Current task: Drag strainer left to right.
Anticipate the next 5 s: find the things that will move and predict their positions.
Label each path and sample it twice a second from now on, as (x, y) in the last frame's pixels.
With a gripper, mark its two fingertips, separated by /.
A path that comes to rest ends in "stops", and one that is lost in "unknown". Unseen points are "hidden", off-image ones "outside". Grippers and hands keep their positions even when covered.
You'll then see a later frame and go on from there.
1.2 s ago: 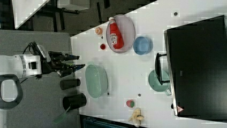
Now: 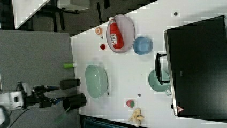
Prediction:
green oval strainer: (96, 81) (96, 81) (96, 81) (97, 81) (98, 81) (99, 81) (104, 81) (112, 82) (120, 80) (127, 79) (134, 78)
black robot gripper: (60, 88)/(66, 98) (71, 84)/(74, 98) (87, 81)/(89, 94) (95, 79)/(97, 92) (98, 76)/(101, 90) (101, 73)/(104, 88) (107, 72)/(109, 87) (115, 74)/(117, 89) (124, 72)/(125, 88) (133, 70)/(134, 87) (140, 70)/(141, 87)

